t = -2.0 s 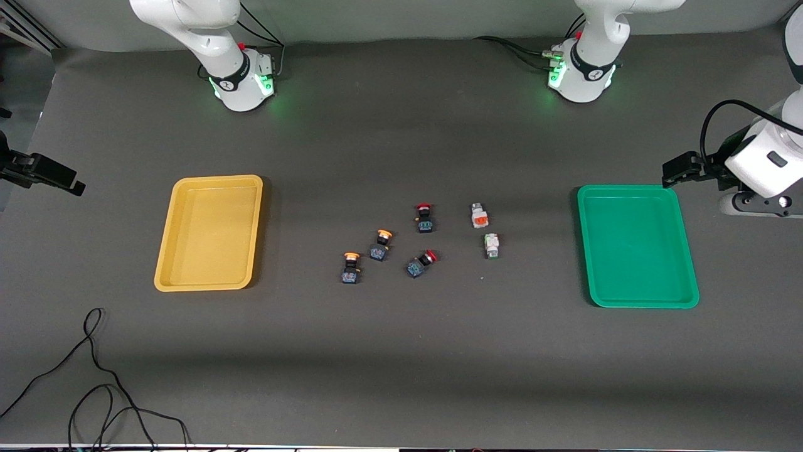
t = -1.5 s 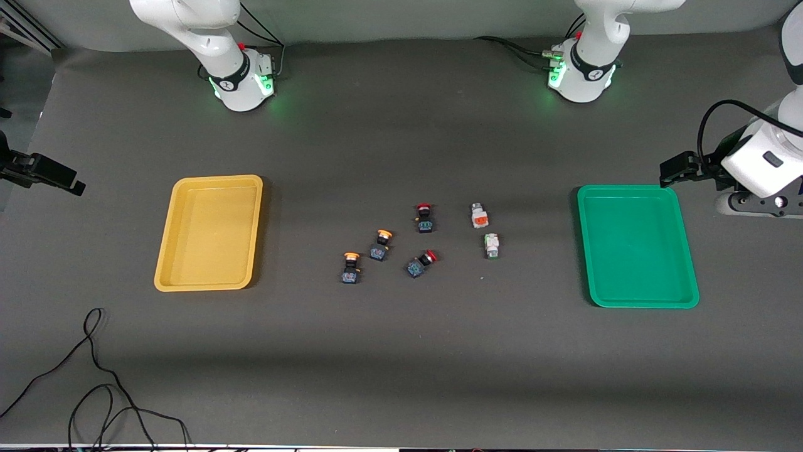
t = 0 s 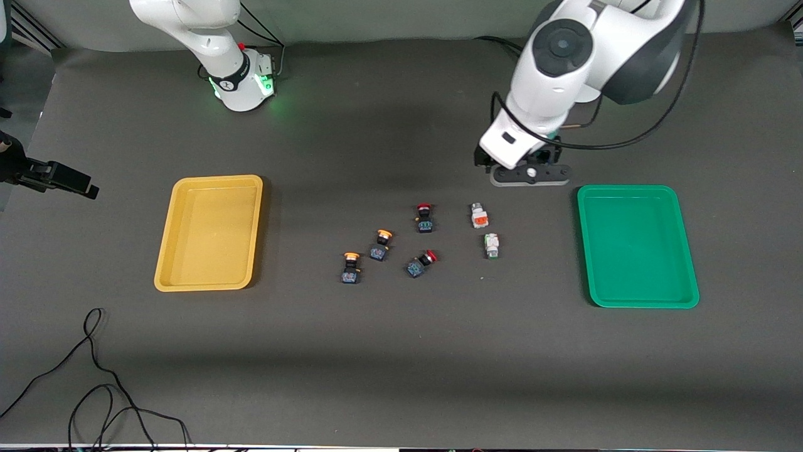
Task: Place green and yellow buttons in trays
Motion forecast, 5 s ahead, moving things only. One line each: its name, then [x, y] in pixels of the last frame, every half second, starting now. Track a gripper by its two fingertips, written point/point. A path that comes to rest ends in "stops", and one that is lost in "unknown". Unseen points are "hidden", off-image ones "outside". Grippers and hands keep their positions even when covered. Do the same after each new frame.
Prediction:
black button with yellow cap: [350, 267] [350, 267] [350, 267] [350, 267] [350, 267] [350, 267] [350, 267] [350, 267] [350, 267] [298, 256] [211, 247]
white button with orange base: [479, 215] [479, 215] hidden hidden hidden hidden hidden [555, 209] [634, 223] [620, 242] [613, 247]
robot's left gripper: [489, 170]/[532, 168] [476, 180]/[516, 179] [471, 201]/[507, 199] [466, 219]/[498, 217] [467, 221]/[496, 219] [474, 222]/[488, 220] [485, 223]/[499, 219] [557, 220]/[574, 217] [649, 230]/[667, 227] [612, 252]/[627, 250] [608, 253]/[632, 251]
robot's right gripper: [49, 187]/[95, 194] [56, 189]/[101, 195] [74, 194]/[119, 199] [166, 223]/[206, 229] [260, 251]/[297, 260] [312, 260]/[346, 268] [332, 265]/[364, 272] [337, 268]/[363, 274] [342, 274]/[356, 277] [291, 263]/[308, 267] [195, 253]/[214, 255]

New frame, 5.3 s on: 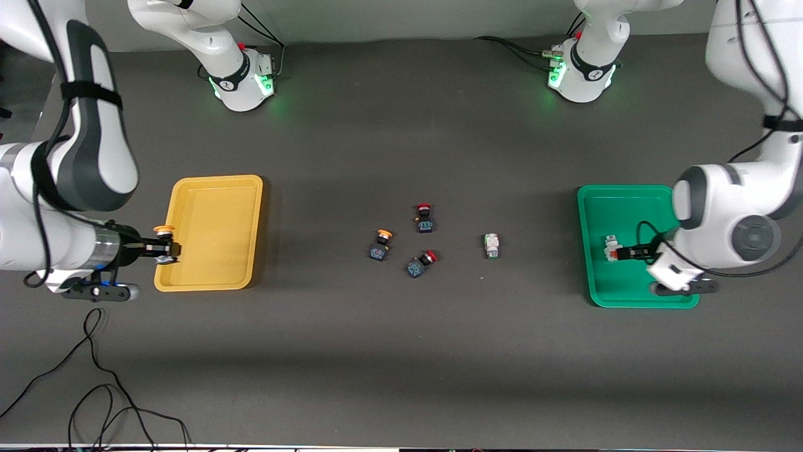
black button with yellow cap: [164, 244] [169, 247] [188, 245] stops
white button with green cap: [492, 245] [492, 245] [492, 245] hidden hidden hidden hidden hidden hidden [729, 234] [684, 239]
robot's left gripper: [622, 254]/[658, 251] [658, 253]/[701, 251] [548, 253]/[591, 251] [481, 246]/[517, 242] [478, 245]/[510, 241] [486, 245]/[499, 243] [499, 248]/[511, 245] [552, 234]/[566, 230] [659, 229]/[674, 227] [721, 230]/[736, 231] [670, 240]/[683, 241]
robot's right gripper: [162, 249]/[179, 250] [163, 251]/[179, 250] [182, 248]/[196, 248] [172, 248]/[201, 247] [145, 235]/[179, 234] [178, 240]/[215, 246] [275, 251]/[311, 265] [336, 261]/[367, 276] [364, 250]/[394, 262] [369, 250]/[390, 258] [362, 256]/[376, 261]

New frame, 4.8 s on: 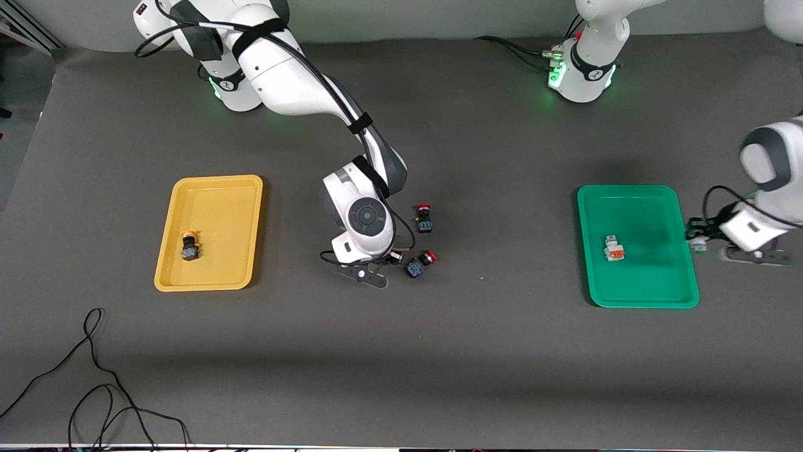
black button with yellow cap: hidden [322, 240] [209, 234] [181, 238] [191, 239] [211, 240] stops
white button with green cap: [698, 237] [659, 244] stops
robot's left gripper: [688, 237]/[702, 238] [653, 244]/[666, 245] [667, 242]/[702, 247] [728, 218]/[773, 224] [747, 188]/[800, 193] [703, 171]/[758, 174] [679, 162]/[735, 165] stops
robot's right gripper: [371, 256]/[384, 260] [308, 249]/[324, 253] [205, 240]/[222, 242] [175, 246]/[191, 246] [184, 248]/[198, 247] [207, 246]/[221, 246] [201, 247]/[226, 246] [174, 235]/[205, 234] [90, 191]/[127, 190] [36, 167]/[76, 169] [34, 166]/[74, 169]

